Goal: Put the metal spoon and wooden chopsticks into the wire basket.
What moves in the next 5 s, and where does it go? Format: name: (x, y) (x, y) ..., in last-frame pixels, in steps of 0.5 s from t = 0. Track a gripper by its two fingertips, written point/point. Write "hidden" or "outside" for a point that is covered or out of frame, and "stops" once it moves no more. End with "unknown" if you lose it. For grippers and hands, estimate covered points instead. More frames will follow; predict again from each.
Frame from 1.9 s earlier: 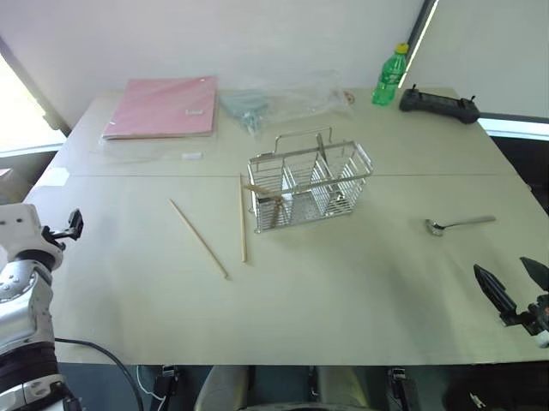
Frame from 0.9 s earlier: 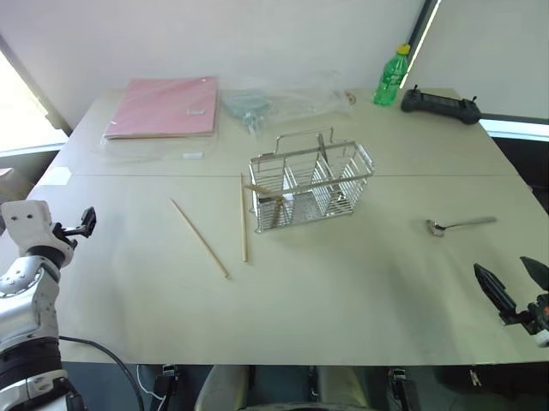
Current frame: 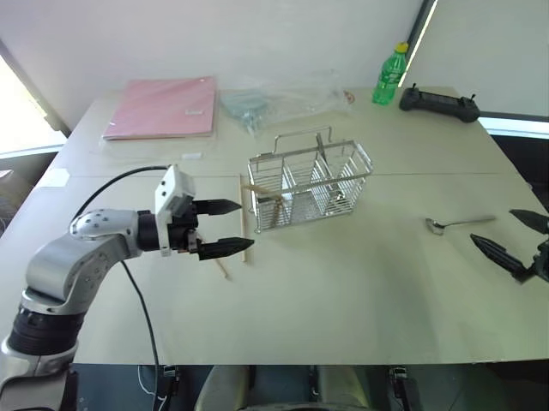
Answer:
metal spoon: (457, 223) (457, 223) (457, 223) (457, 223) (457, 223) (459, 219) (461, 213) (467, 165) (477, 85) (453, 49) (415, 84)
left gripper: (242, 206)/(255, 241) (244, 198)/(262, 231) (249, 194)/(266, 228) (251, 191)/(269, 225) (262, 211)/(270, 252) (270, 213)/(276, 255) (278, 207)/(284, 250) (281, 203)/(288, 246) (283, 199)/(290, 241) (282, 193)/(290, 235) (273, 184)/(281, 227)
right gripper: (470, 235)/(509, 211) (445, 240)/(478, 215) (437, 226)/(480, 205) (412, 229)/(454, 205) (407, 228)/(446, 209) (418, 224)/(445, 211) (433, 220)/(443, 214) (454, 163)/(462, 159) (485, 70)/(493, 66) (474, 24)/(482, 22) (435, 60)/(443, 54)

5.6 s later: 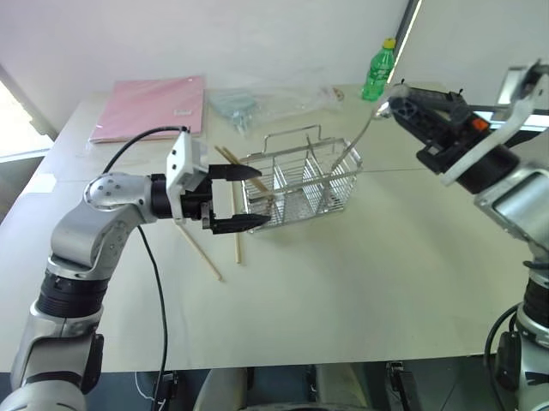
metal spoon: (369, 126) (327, 164) (325, 163) (325, 164) (331, 166) stops
wooden chopstick: (199, 239) (199, 239) (199, 239) (199, 239) (199, 239) (199, 239) (201, 239) (205, 238) (190, 211) (173, 142) (238, 79)
left gripper: (262, 174)/(271, 218) (262, 170)/(272, 215) (244, 159)/(260, 197) (173, 142)/(201, 160) (159, 170)/(190, 173) (162, 183)/(194, 180) (166, 199)/(188, 196) (177, 201)/(185, 199) (161, 172)/(167, 170) (145, 100)/(151, 99) (227, 29)/(234, 28)
right gripper: (389, 102)/(396, 93) (364, 118)/(372, 113) (379, 147)/(396, 131) (370, 271)/(379, 216) (350, 276)/(366, 226) (341, 265)/(361, 219) (342, 260)/(364, 217) (341, 253)/(365, 211) (343, 251)/(367, 208) (349, 256)/(372, 214) (356, 269)/(379, 229)

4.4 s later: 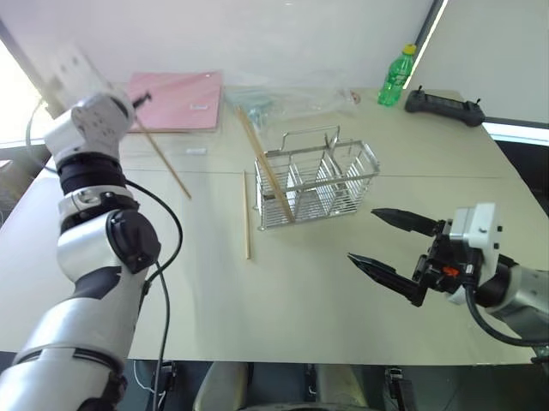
wooden chopstick: (160, 155) (225, 91) (269, 79) (274, 142) (277, 160) stops
left gripper: (129, 115)/(135, 113) (211, 43)/(217, 42) (267, 6)/(277, 6) (271, 36)/(291, 38) (257, 30)/(297, 31) outside (141, 72)/(180, 74) (209, 160)/(239, 159) (224, 179)/(247, 179) (236, 187)/(247, 187) (240, 187)/(247, 187)
right gripper: (347, 253)/(371, 212) (354, 266)/(378, 226) (358, 271)/(382, 232) (356, 262)/(382, 223) (355, 263)/(381, 225) (355, 262)/(380, 224) (354, 262)/(380, 226) (348, 262)/(375, 226) (345, 256)/(376, 223) (343, 252)/(377, 219) (342, 243)/(376, 210)

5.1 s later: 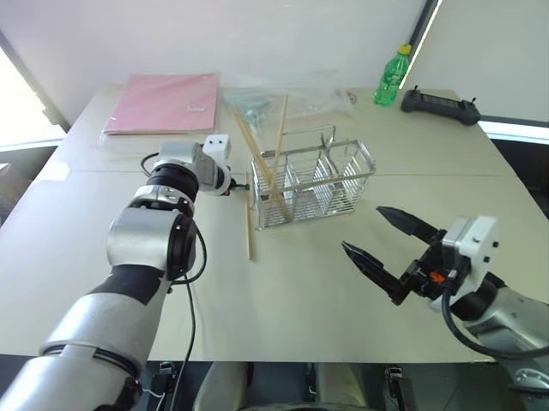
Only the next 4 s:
wooden chopstick: (248, 217) (248, 217) (249, 217) hidden (226, 218) (174, 87) (254, 63) (290, 81) (288, 165)
left gripper: (240, 187)/(247, 187) (241, 187)/(248, 187) (242, 185)/(250, 185) (236, 188)/(244, 188) (233, 187)/(240, 187) outside (247, 0)/(255, 0) (296, 26)/(302, 28) (280, 60)/(314, 85)
right gripper: (341, 241)/(376, 208) (345, 241)/(377, 208) (346, 241)/(377, 207) (347, 235)/(381, 203) (346, 234)/(379, 201) (356, 237)/(389, 206) (361, 236)/(395, 206) (365, 236)/(399, 207) (370, 234)/(404, 203)

